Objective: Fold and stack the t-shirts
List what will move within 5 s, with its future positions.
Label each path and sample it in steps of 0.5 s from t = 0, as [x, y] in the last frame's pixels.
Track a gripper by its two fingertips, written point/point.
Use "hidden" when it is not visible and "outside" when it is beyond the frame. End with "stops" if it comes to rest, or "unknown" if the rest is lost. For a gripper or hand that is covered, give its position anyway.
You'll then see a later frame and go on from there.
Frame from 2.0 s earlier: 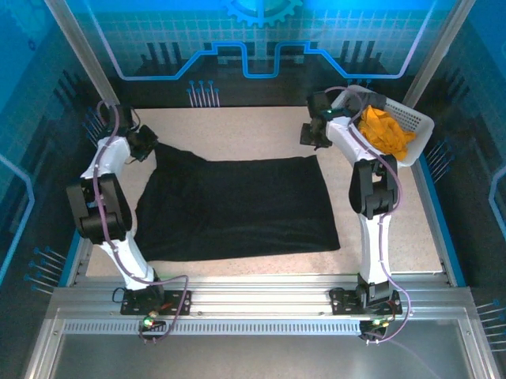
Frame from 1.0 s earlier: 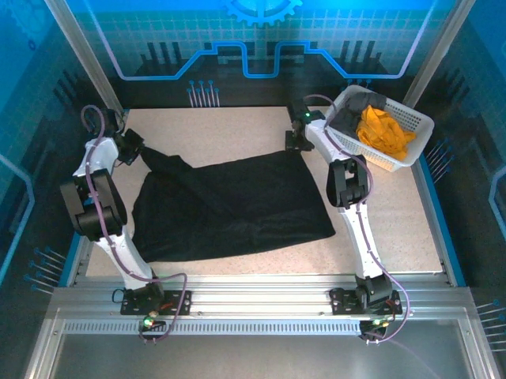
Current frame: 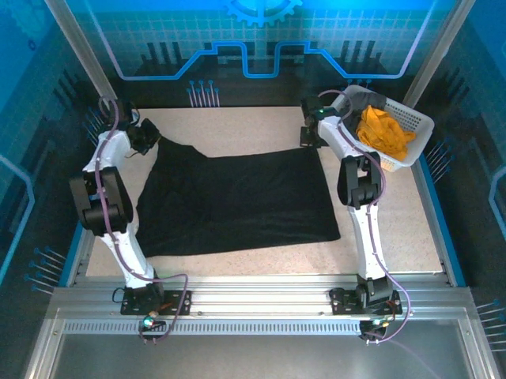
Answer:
black t-shirt: [232, 200] [234, 208] [236, 215] [236, 219] [236, 220] [236, 221] [236, 221] [236, 222] [239, 220] [244, 218] [251, 215]
robot's left gripper: [158, 138]/[158, 138] [159, 154]/[160, 154] [144, 216]/[144, 216] [139, 230]/[140, 230] [139, 241]/[139, 241] [144, 248]/[144, 247] [144, 248]/[144, 248] [146, 251]/[146, 251] [154, 244]/[155, 244] [165, 236]/[165, 236] [196, 214]/[196, 214]
robot's right gripper: [313, 145]/[313, 145] [311, 149]/[311, 149] [323, 176]/[324, 176] [328, 186]/[329, 186] [328, 196]/[334, 197] [327, 193]/[334, 195] [327, 208]/[328, 208] [327, 208]/[328, 208] [325, 201]/[326, 201] [307, 198]/[308, 198] [339, 189]/[341, 190]

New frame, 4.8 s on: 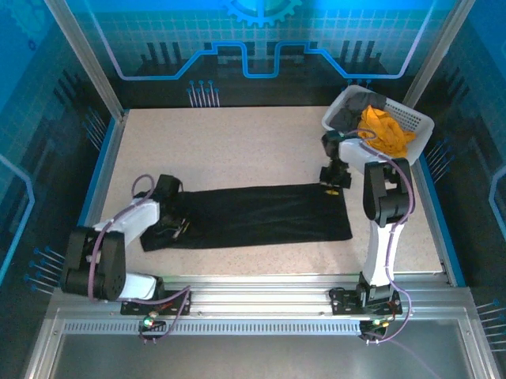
black t-shirt: [247, 216] [257, 212] [259, 211] [259, 210] [257, 206] [255, 200] [253, 194] stops
robot's left gripper: [184, 227]/[184, 227] [180, 211]/[187, 200] [163, 191]/[171, 179] [168, 188]/[168, 187] [159, 172]/[160, 172] [164, 173]/[172, 163] [185, 194]/[188, 191] [190, 211]/[191, 211] [182, 229]/[191, 222] [195, 195]/[205, 190] [209, 199]/[213, 198]
robot's right gripper: [331, 193]/[333, 193] [334, 186]/[340, 187] [329, 190]/[337, 192] [332, 195]/[340, 197] [328, 180]/[336, 181] [305, 162]/[318, 165] [278, 188]/[289, 191] [279, 189]/[290, 192] [278, 192]/[289, 196] [280, 193]/[292, 197] [282, 192]/[293, 195]

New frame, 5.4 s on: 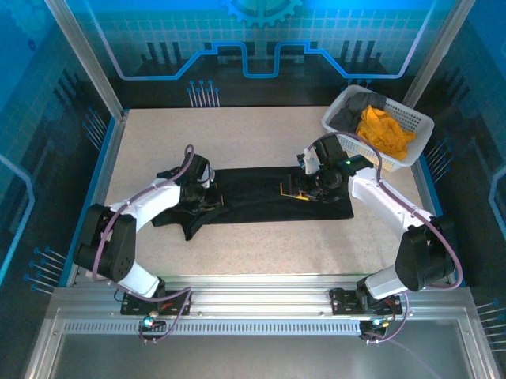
black t-shirt: [251, 197] [251, 198] [251, 198] [251, 198] [251, 198] [251, 198] [253, 197] [253, 196] [253, 195] [262, 190] [273, 187]
robot's left gripper: [219, 205]/[220, 205] [219, 230]/[228, 224] [194, 222]/[201, 215] [174, 217]/[180, 210] [182, 213]/[183, 213] [179, 199]/[179, 199] [178, 179]/[178, 179] [171, 188]/[178, 183] [195, 207]/[202, 200] [208, 172]/[214, 165] [243, 134]/[248, 126]
robot's right gripper: [282, 192]/[293, 195] [284, 195]/[295, 198] [286, 196]/[295, 199] [285, 198]/[294, 201] [285, 198]/[294, 201] [284, 199]/[294, 202] [287, 198]/[297, 201] [306, 190]/[315, 194] [329, 181]/[334, 182] [328, 217]/[334, 218] [287, 238]/[294, 239]

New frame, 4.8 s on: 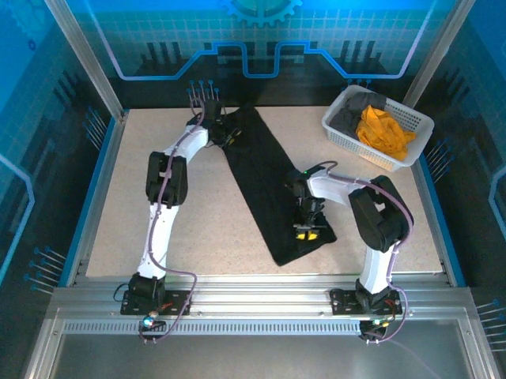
black t-shirt: [274, 187] [273, 186] [272, 186] [271, 186] [265, 186] [251, 189] [247, 192] [246, 172] [246, 165] stops
robot's left gripper: [233, 140]/[238, 134] [239, 129]/[246, 119] [231, 220]/[242, 210] [247, 256]/[258, 246] [253, 258]/[254, 257] [213, 259]/[213, 259] [214, 251]/[214, 251] [215, 194]/[215, 193] [219, 171]/[219, 170] [213, 169]/[218, 157] [211, 218]/[216, 205]
robot's right gripper: [303, 238]/[309, 238] [279, 223]/[289, 226] [318, 235]/[331, 241] [317, 245]/[320, 246] [305, 248]/[306, 248] [274, 253]/[275, 253] [279, 257]/[279, 258] [270, 195]/[270, 196] [269, 175]/[270, 175] [268, 154]/[283, 164] [271, 209]/[285, 218]

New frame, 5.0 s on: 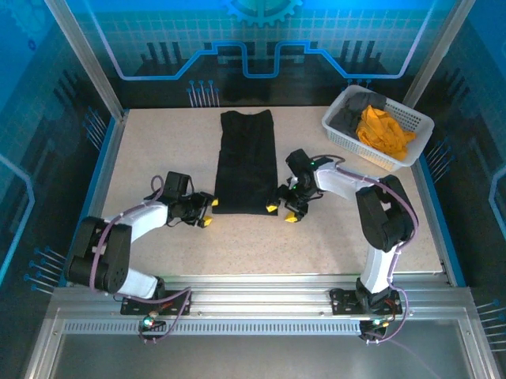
black t-shirt: [246, 164] [246, 176] [246, 189] [245, 192] [244, 182] [242, 175] [241, 174] [241, 174] [208, 158] [167, 138] [150, 129]
robot's left gripper: [211, 218]/[216, 204] [219, 208]/[220, 207] [219, 210]/[219, 210] [213, 239]/[213, 239] [211, 185]/[211, 185] [211, 151]/[215, 140] [228, 221]/[234, 204] [264, 205]/[266, 190] [240, 178]/[240, 177] [174, 140]/[174, 139] [167, 146]/[169, 136]
robot's right gripper: [270, 210]/[285, 218] [267, 206]/[271, 209] [274, 211]/[275, 211] [280, 237]/[280, 237] [268, 176]/[268, 176] [265, 141]/[277, 152] [285, 184]/[298, 194] [290, 194]/[302, 203] [293, 193]/[305, 201] [290, 186]/[302, 195] [286, 180]/[298, 189]

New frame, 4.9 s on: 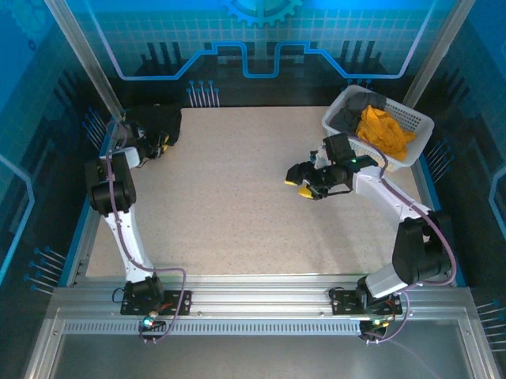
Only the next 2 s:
robot's left gripper: [166, 142]/[167, 138] [189, 146]/[199, 125] [153, 196]/[181, 184] [151, 189]/[178, 182] [158, 177]/[184, 173]
robot's right gripper: [286, 182]/[298, 191] [295, 169]/[317, 183] [340, 188]/[369, 193] [336, 178]/[363, 178] [332, 180]/[359, 179]

